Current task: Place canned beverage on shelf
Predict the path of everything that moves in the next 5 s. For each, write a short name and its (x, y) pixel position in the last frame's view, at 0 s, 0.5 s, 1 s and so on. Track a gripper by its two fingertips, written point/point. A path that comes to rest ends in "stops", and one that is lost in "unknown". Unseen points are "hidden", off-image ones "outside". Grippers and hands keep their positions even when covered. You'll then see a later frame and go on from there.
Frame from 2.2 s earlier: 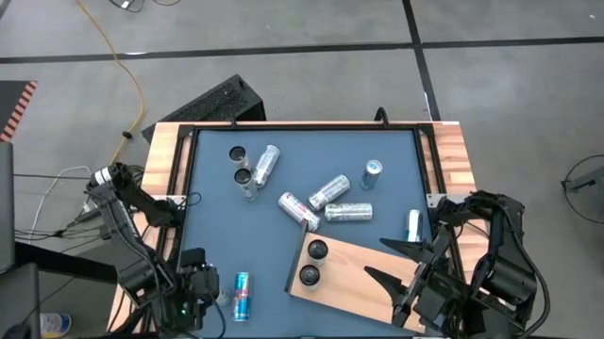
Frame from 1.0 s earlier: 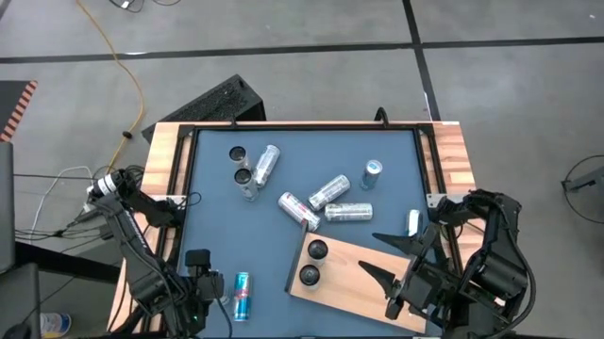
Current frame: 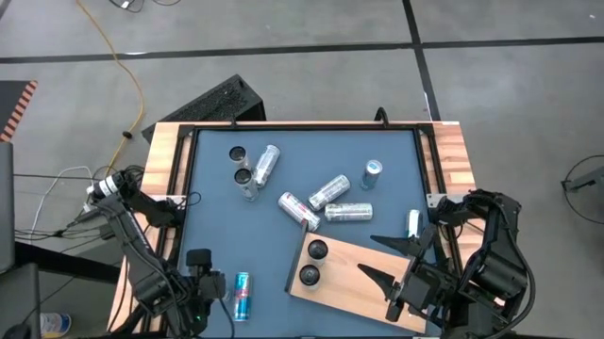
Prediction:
silver can with black top: (216, 292) (216, 292) (216, 292) (216, 292) (216, 292) (216, 292) (216, 292) (216, 292) (219, 292) (219, 297) (215, 306)
blue and silver slim can: (242, 297) (242, 297) (242, 297) (242, 297) (242, 297) (242, 297) (242, 297) (242, 297) (244, 297) (249, 297) (258, 297)
robot's left gripper: (215, 277)/(214, 299) (208, 278)/(209, 300) (213, 278)/(214, 300) (215, 276)/(217, 298) (192, 282)/(197, 303) (195, 286)/(201, 307) (203, 283)/(209, 303) (214, 280)/(220, 298) (219, 279)/(224, 293) (218, 291)/(219, 309) (226, 296)/(217, 316)
robot's right gripper: (360, 262)/(371, 235) (360, 262)/(371, 235) (359, 263)/(371, 236) (360, 263)/(371, 236) (359, 262)/(369, 235) (356, 258)/(366, 232) (356, 258)/(366, 232) (356, 258)/(366, 232) (355, 259)/(365, 232) (347, 247)/(357, 221) (322, 275)/(323, 248)

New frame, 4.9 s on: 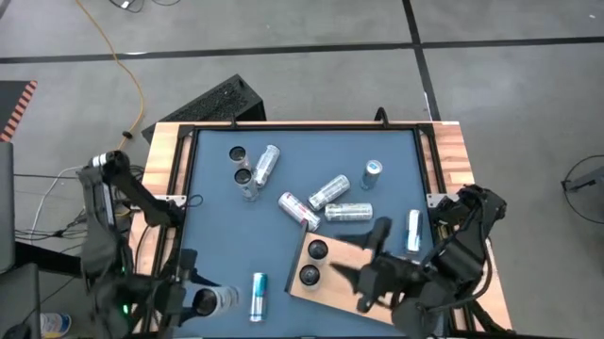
silver can with black top: (215, 300) (215, 330) (220, 323) (236, 300) (237, 297) (231, 302) (229, 304) (236, 304) (241, 305) (246, 293) (247, 280)
robot's left gripper: (222, 291)/(216, 312) (226, 325)/outside (238, 311)/(220, 323) (250, 287)/(234, 301) (245, 292)/(229, 305) (239, 296)/(222, 306) (237, 298)/(219, 307) (248, 297)/(231, 306) (254, 294)/(236, 305) (258, 264)/(241, 289) (250, 250)/(238, 280)
robot's right gripper: (331, 263)/(336, 236) (297, 303)/(291, 275) (303, 337)/(289, 310) (268, 308)/(261, 278) (264, 299)/(265, 272) (252, 318)/(251, 289) (246, 318)/(242, 290) (244, 312)/(239, 286) (243, 313)/(239, 295) (242, 295)/(242, 277) (248, 270)/(253, 254)

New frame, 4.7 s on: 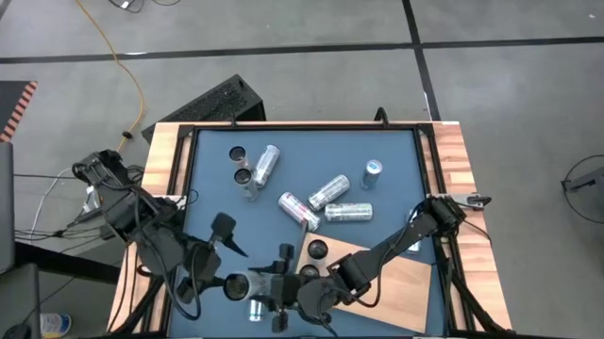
silver can with black top: (248, 285) (246, 276) (244, 267) (242, 253) (240, 241) (242, 241) (241, 238) (240, 240) (242, 241) (246, 243) (249, 245)
robot's left gripper: (253, 252)/(240, 279) (250, 252)/(237, 282) (247, 251)/(234, 280) (241, 242)/(230, 271) (241, 243)/(230, 271) (244, 235)/(235, 262) (244, 232)/(236, 259) (243, 231)/(235, 257) (241, 229)/(233, 255) (241, 233)/(234, 255) (242, 234)/(235, 254)
robot's right gripper: (244, 283)/(248, 265) (247, 270)/(252, 253) (245, 266)/(250, 249) (245, 253)/(249, 237) (245, 246)/(250, 231) (246, 246)/(251, 231) (246, 245)/(251, 230) (244, 244)/(249, 229) (243, 247)/(248, 231) (243, 250)/(247, 234) (251, 254)/(255, 233)

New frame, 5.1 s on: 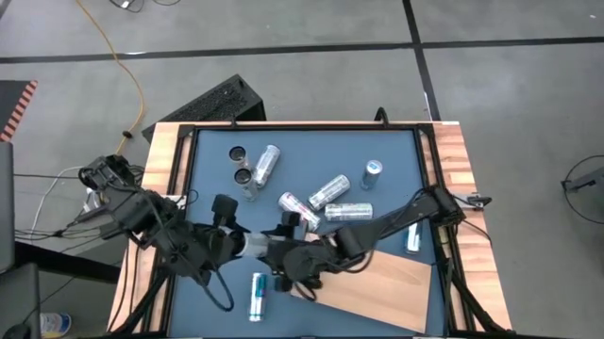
silver can with black top: (250, 245) (260, 231) (270, 213) (284, 207) (297, 211) (311, 215) (318, 217) (321, 220) (322, 224) (321, 227) (321, 229)
robot's left gripper: (244, 232)/(237, 252) (255, 223)/(247, 242) (268, 198)/(260, 217) (285, 198)/(274, 214) (299, 193)/(288, 210) (313, 202)/(302, 219) (318, 207)/(307, 222) (320, 208)/(309, 223) (325, 212)/(313, 227) (324, 219)/(312, 232) (323, 222)/(311, 235)
robot's right gripper: (260, 253)/(263, 232) (302, 242)/(306, 220) (343, 239)/(351, 217) (351, 243)/(359, 221) (354, 250)/(362, 228) (355, 255)/(363, 234) (359, 262)/(367, 241) stops

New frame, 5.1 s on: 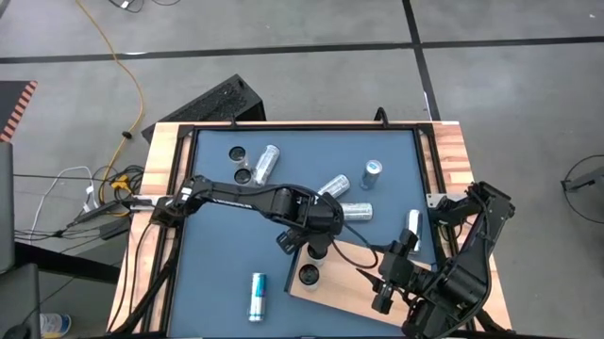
robot's left gripper: (323, 223)/(310, 235) (325, 228)/(311, 239) (324, 229)/(310, 239) (327, 230)/(310, 241) (330, 223)/(313, 235) (327, 211)/(311, 224) (299, 188)/(290, 213) (256, 178)/(250, 209) (243, 183)/(239, 214) stops
robot's right gripper: (358, 265)/(367, 245) (358, 266)/(367, 245) (358, 266)/(367, 245) (358, 266)/(367, 246) (359, 266)/(368, 245) (358, 261)/(367, 240) (345, 218)/(357, 201) (348, 171)/(355, 153) (379, 153)/(391, 142) (366, 164)/(376, 153) (362, 172)/(371, 161)

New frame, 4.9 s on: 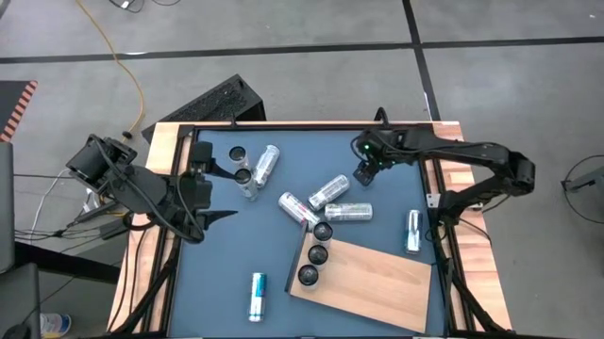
slim can with silver top: (371, 174) (371, 174) (371, 174) hidden hidden (373, 185) (371, 207) (362, 237) (353, 267) (348, 284) (346, 282)
robot's right gripper: (363, 169)/(373, 158) (364, 170)/(373, 159) (366, 170)/(375, 158) (364, 177)/(375, 162) (366, 176)/(373, 167) (368, 181)/(374, 170) (374, 209)/(376, 196) (371, 256)/(364, 242) (358, 279)/(349, 266) (350, 293)/(339, 279) (351, 292)/(339, 277)

